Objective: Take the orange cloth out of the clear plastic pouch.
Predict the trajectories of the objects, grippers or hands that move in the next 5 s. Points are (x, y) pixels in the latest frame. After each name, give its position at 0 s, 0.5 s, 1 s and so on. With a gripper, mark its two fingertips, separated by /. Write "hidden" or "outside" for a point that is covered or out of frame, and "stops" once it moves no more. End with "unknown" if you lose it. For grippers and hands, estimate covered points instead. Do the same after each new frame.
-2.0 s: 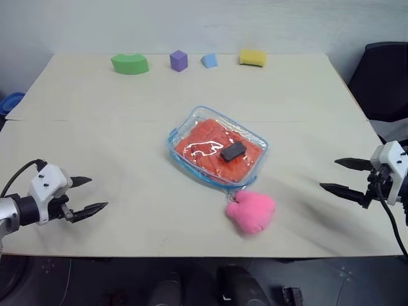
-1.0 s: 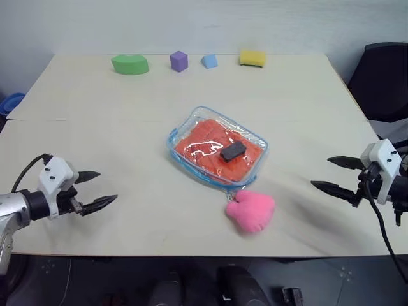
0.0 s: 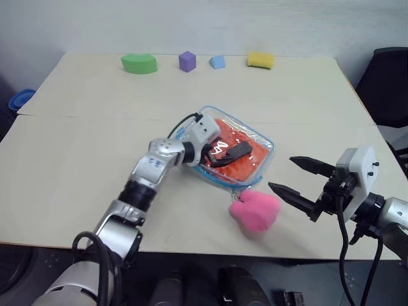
dark grey sponge block: (239, 150) (230, 147) (175, 134) (86, 159) (63, 166) hidden hidden (61, 166) stops
clear plastic pouch with blue trim: (223, 148) (222, 148) (220, 148) (226, 147) (224, 147) (222, 147) (224, 146) (218, 147) (209, 152) (203, 155) (204, 155)
orange cloth: (224, 150) (223, 150) (221, 150) (226, 149) (224, 149) (223, 149) (224, 148) (219, 148) (210, 154) (204, 157) (205, 157)
left gripper: (226, 138)/(235, 159) (234, 139)/(239, 152) (179, 127)/(186, 134) (85, 154)/(97, 162) (60, 140)/(88, 151) (159, 137)/(158, 164) (177, 131)/(173, 151) (170, 149)/(170, 155) (165, 162)/(168, 171) (156, 164)/(164, 185) (169, 163)/(174, 184)
right gripper: (289, 158)/(268, 183) (291, 155)/(269, 179) (269, 152)/(253, 181) (245, 157)/(237, 189) (248, 160)/(240, 189) (254, 159)/(243, 189) (258, 164)/(245, 193) (258, 162)/(244, 192) (257, 166)/(245, 196) (259, 168)/(248, 199) (274, 177)/(265, 205)

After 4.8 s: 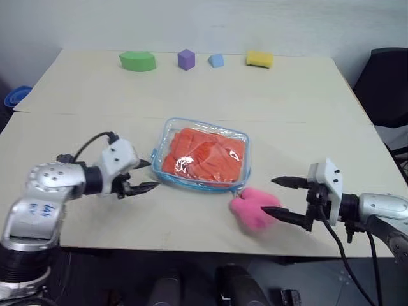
pink plush keychain: (256, 208) (258, 209) (248, 212) (230, 215) (224, 216) (228, 215) (215, 209) (191, 201) (144, 186) (130, 180) (137, 183)
left gripper: (152, 164)/(160, 183) (194, 162)/(196, 185) (200, 163)/(198, 187) (205, 165)/(202, 190) (213, 189)/(206, 213) (221, 207)/(212, 227) (206, 204)/(201, 219) (177, 196)/(177, 207) (131, 186)/(132, 193) (111, 179)/(118, 187) (142, 166)/(148, 183)
right gripper: (270, 180)/(260, 207) (280, 173)/(273, 203) (268, 198)/(262, 213) (248, 210)/(244, 222) (249, 211)/(247, 228) (252, 185)/(252, 203) (247, 170)/(249, 183) (244, 173)/(246, 178) (248, 174)/(252, 178) (253, 173)/(255, 189) (251, 179)/(251, 205)

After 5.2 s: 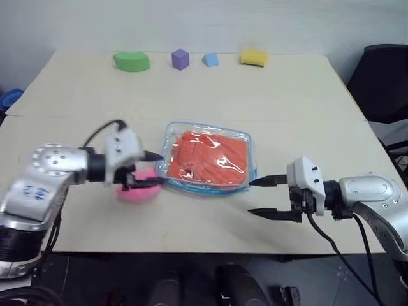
clear plastic pouch with blue trim: (207, 157) (212, 157) (219, 159) (219, 157) (220, 157) (221, 156) (221, 155) (222, 154) (222, 154) (233, 150) (247, 145)
orange cloth: (208, 159) (212, 159) (220, 159) (220, 158) (220, 157) (221, 157) (222, 156) (222, 155) (223, 154) (225, 168) (228, 184)
pink plush keychain: (138, 185) (142, 183) (152, 187) (159, 190) (157, 192) (158, 192) (163, 191) (164, 190) (165, 190) (175, 185) (185, 180)
left gripper: (164, 158)/(167, 180) (177, 168)/(175, 180) (187, 164)/(190, 169) (190, 162)/(193, 166) (193, 163)/(197, 168) (196, 163)/(200, 167) (198, 160)/(201, 164) (199, 158)/(203, 162) (201, 156)/(205, 159) (213, 156)/(216, 160) (226, 157)/(229, 161)
right gripper: (249, 184)/(247, 210) (248, 189)/(246, 217) (249, 180)/(245, 207) (237, 172)/(228, 192) (232, 171)/(227, 184) (227, 166)/(223, 181) (228, 165)/(223, 179) (226, 165)/(222, 176) (224, 166)/(222, 173) (227, 180)/(226, 184) (229, 196)/(230, 200)

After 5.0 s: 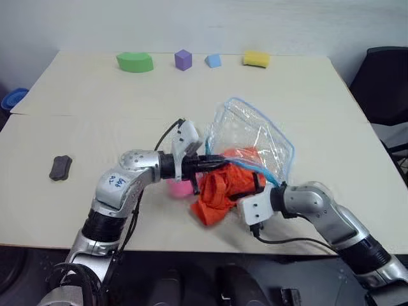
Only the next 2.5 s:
clear plastic pouch with blue trim: (247, 145) (229, 149) (210, 153) (208, 162) stops
orange cloth: (228, 184) (262, 185) (296, 187) (300, 167) (298, 160) (297, 157)
pink plush keychain: (185, 180) (178, 190) (171, 200) (172, 214) stops
left gripper: (226, 157)/(229, 161) (204, 164)/(206, 168) (182, 171)/(184, 175) (171, 173)/(176, 182) (157, 156)/(166, 172) (127, 152)/(138, 173)
right gripper: (229, 196)/(230, 200) (272, 195)/(272, 200) (314, 194)/(315, 200) (331, 174)/(324, 184) (342, 169)/(326, 186) (363, 177)/(346, 196)

